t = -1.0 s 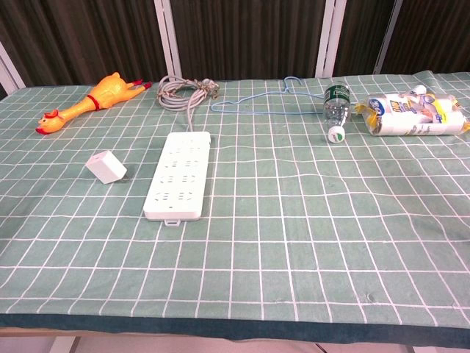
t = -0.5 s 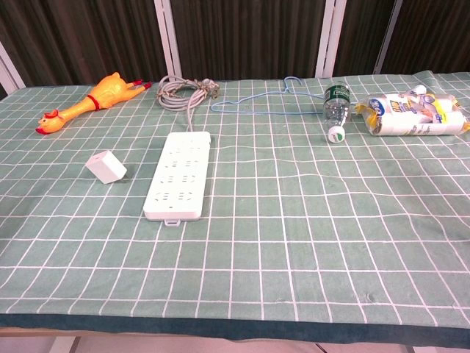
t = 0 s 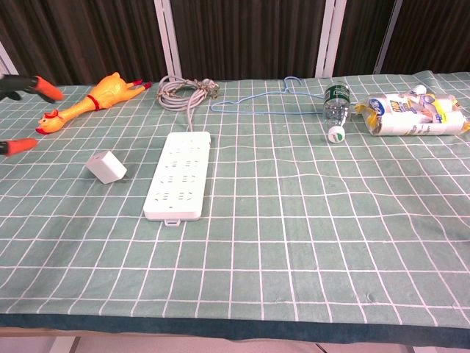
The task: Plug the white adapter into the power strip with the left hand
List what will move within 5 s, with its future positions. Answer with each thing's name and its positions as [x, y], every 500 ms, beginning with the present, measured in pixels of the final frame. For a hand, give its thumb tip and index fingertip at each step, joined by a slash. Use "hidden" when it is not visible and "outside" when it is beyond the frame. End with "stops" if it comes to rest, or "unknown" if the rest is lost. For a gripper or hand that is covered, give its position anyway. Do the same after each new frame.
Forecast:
white adapter: [107, 167] [107, 167] [105, 167] [119, 152] [147, 145] [156, 148] [156, 150] [157, 150] [165, 148] [171, 146] [174, 143]
left robot hand: [36, 142]/[62, 98] [104, 165]/[120, 139] [101, 169]/[108, 149] [115, 155]/[118, 135] [142, 148]/[147, 128] [151, 151]/[156, 132] [151, 154]/[156, 135] [151, 155]/[160, 136] [159, 152]/[170, 134] [164, 152]/[177, 133] [170, 147]/[183, 130]

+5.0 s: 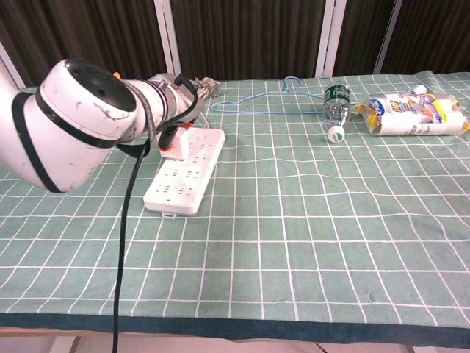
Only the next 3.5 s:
left robot hand: [170, 147]/[183, 130] [173, 149]/[187, 132] [170, 151]/[187, 130] [168, 146]/[196, 114] [167, 135]/[181, 121] [170, 148]/[184, 131] [176, 151]/[189, 136] [166, 126]/[184, 101]

